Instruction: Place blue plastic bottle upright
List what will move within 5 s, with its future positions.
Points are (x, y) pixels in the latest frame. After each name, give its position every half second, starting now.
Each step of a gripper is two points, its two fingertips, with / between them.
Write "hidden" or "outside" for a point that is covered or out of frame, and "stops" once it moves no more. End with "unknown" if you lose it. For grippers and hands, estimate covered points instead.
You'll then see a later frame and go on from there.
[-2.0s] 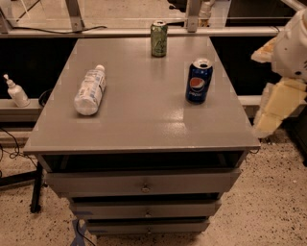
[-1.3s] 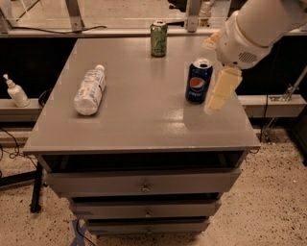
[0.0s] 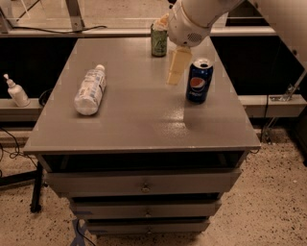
clear plastic bottle with white cap: (90, 91) (90, 91) (90, 91) (90, 91) (90, 91) (89, 90) (84, 89) (80, 87) (78, 78) (77, 71) (72, 65)
robot gripper: (153, 26)/(171, 84) (135, 28)/(161, 80) (115, 33)/(150, 77) (96, 45)/(136, 85) (77, 58)/(123, 93) (71, 66)/(112, 94) (74, 79)/(100, 93) (75, 77)/(96, 90) (71, 68)/(94, 81) (68, 61)/(93, 74) (63, 56)/(89, 68)

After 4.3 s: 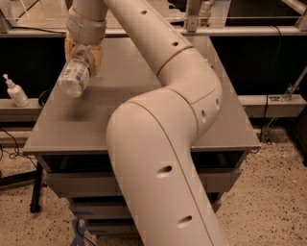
clear plastic bottle with white cap: (78, 72) (74, 68) (70, 59) (81, 51) (85, 52) (84, 52) (83, 52) (79, 46) (81, 44) (86, 47) (86, 48)
robot gripper: (69, 62)/(94, 75) (65, 58)/(91, 71) (59, 50)/(86, 63) (65, 43)/(96, 52) (69, 47)/(98, 54) (68, 47)/(96, 52) (65, 49)/(90, 50) (62, 42)/(83, 41) (65, 41)/(82, 38) (72, 47)/(86, 41) (71, 50)/(85, 40)

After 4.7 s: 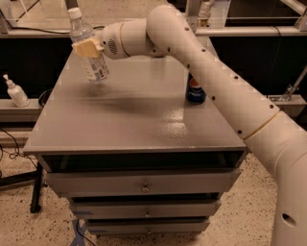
clear plastic bottle with white cap: (89, 49) (84, 48) (81, 47) (82, 48) (87, 53) (90, 58) (94, 63) (97, 66) (98, 67) (97, 68) (95, 69)
robot gripper: (75, 50)/(88, 42) (69, 50)/(83, 39) (67, 51)/(81, 36) (68, 55)/(83, 36) (74, 60)/(89, 41) (77, 63)/(91, 46) (80, 66)/(94, 51) (83, 68)/(97, 54) (85, 69)/(99, 56) (80, 73)/(106, 48) (75, 76)/(114, 40)

